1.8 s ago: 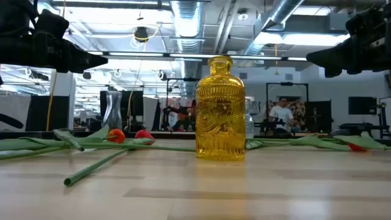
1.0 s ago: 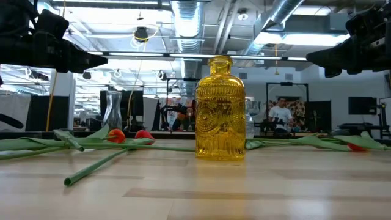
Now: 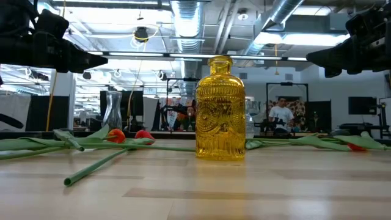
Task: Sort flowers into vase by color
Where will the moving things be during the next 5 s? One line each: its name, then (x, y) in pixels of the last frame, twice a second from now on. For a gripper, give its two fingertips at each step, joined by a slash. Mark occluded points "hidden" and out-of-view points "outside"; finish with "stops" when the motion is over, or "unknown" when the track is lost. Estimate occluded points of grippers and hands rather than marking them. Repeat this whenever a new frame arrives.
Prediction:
black tulip: (369, 143) (369, 143) (369, 143) (369, 143) (369, 143) (369, 143) (369, 143) (369, 143) (364, 139) (350, 129) (325, 97)
robot's right gripper: (307, 60)/(306, 60) (307, 55)/(306, 56) (312, 38)/(303, 49) (311, 20)/(302, 34) (311, 52)/(312, 67) (337, 96)/(351, 105) (355, 121)/(375, 123) (370, 145)/outside (379, 156)/(390, 155) (380, 152)/(382, 152) (322, 97)/(323, 98)

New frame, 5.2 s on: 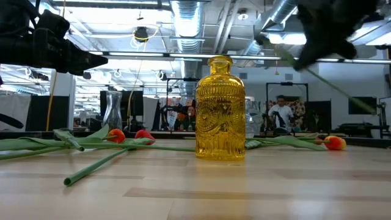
black tulip: (307, 70) (260, 12) (235, 26) (232, 39) (230, 52) (232, 65) (234, 77) (237, 83) (239, 84) stops
robot's left gripper: (106, 63)/(106, 63) (106, 63)/(106, 63) (106, 63)/(106, 63) (106, 63)/(106, 63) (106, 63)/(106, 63) (106, 63)/(106, 63) (106, 63)/(106, 63) (107, 63)/(107, 63) (107, 58)/(106, 54) (92, 75)/(95, 61) (63, 100)/(77, 90)
robot's right gripper: (291, 64)/(292, 65) (253, 17)/(254, 18) (232, 33)/(232, 34) (231, 43)/(232, 43) (229, 59)/(229, 59) (229, 60)/(230, 60) (232, 65)/(235, 65) (241, 75)/(249, 75) (258, 69)/(265, 68) (258, 59)/(264, 60) (257, 58)/(263, 59)

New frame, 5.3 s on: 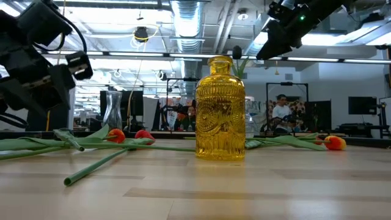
black tulip: (66, 137) (66, 137) (66, 137) (64, 137) (65, 137) (87, 115) (129, 65) (160, 36) (187, 34) (215, 31) (225, 35)
pinkish-red tulip: (119, 153) (119, 153) (119, 153) (119, 153) (115, 154) (109, 155) stops
robot's left gripper: (47, 117)/(66, 109) (58, 130)/(69, 126) (62, 135)/(70, 131) (61, 142)/(69, 138) (65, 142)/(68, 141) (91, 119)/(91, 119) (137, 61)/(137, 61) (164, 33)/(164, 33) (190, 22)/(190, 22) (224, 27)/(224, 27) (223, 35)/(223, 35)

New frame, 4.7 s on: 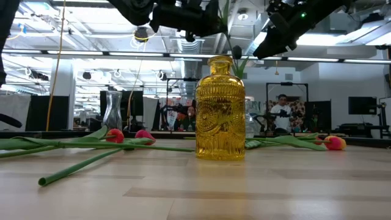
black tulip: (226, 31) (225, 37) (224, 44) (224, 48) (224, 49) (227, 55) (232, 69) (235, 78) stops
robot's left gripper: (225, 30)/(225, 30) (224, 39)/(224, 39) (224, 45)/(224, 45) (221, 47)/(226, 44) (223, 31)/(228, 28) (230, 43)/(235, 41) (242, 64)/(248, 62) (233, 63)/(241, 62) (228, 55)/(235, 53) (225, 45)/(233, 42) (214, 28)/(221, 25)

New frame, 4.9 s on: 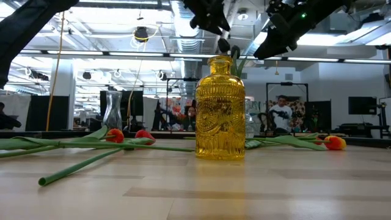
robot's left gripper: (219, 32)/(226, 28) (181, 28)/(185, 22) (167, 37)/(169, 31) (118, 65)/(120, 60) (81, 107)/(81, 102) (87, 125)/(96, 119) (81, 147)/(90, 143) (93, 140)/(98, 139) (92, 141)/(94, 140) (85, 142)/(88, 142) (73, 145)/(77, 142)

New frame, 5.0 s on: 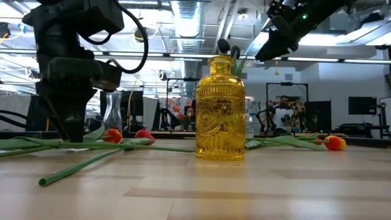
black tulip: (65, 145) (65, 145) (65, 145) (68, 141) (71, 116) (92, 124) (112, 132) (125, 137) stops
orange tulip: (73, 143) (73, 143) (73, 142) (98, 134) (122, 100) (116, 69) (110, 37) (116, 17) (133, 18) (133, 27) (130, 39)
robot's left gripper: (73, 145)/(77, 142) (64, 150)/(68, 149) (66, 152)/(68, 152) (89, 138)/(90, 138) (123, 99)/(123, 99) (133, 55)/(133, 55) (124, 26)/(124, 26) (109, 18)/(109, 18) (140, 12)/(140, 12) (138, 30)/(138, 30) (134, 36)/(134, 36)

